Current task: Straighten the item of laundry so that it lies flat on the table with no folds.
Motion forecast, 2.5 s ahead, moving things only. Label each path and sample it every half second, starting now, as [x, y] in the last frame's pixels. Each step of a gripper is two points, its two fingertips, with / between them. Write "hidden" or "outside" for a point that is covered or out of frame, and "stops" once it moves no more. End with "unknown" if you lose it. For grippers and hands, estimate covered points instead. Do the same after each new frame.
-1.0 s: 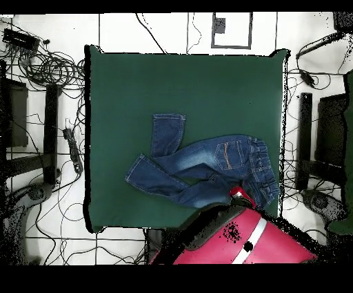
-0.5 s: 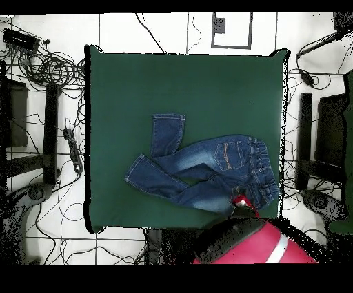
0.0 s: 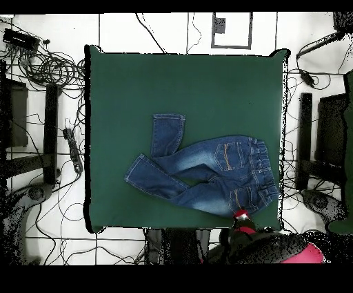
gripper: [243, 209]/[248, 218] [241, 207]/[246, 215] [241, 218]/[246, 228] [247, 217]/[251, 228] [244, 206]/[249, 216] [247, 196]/[252, 205]

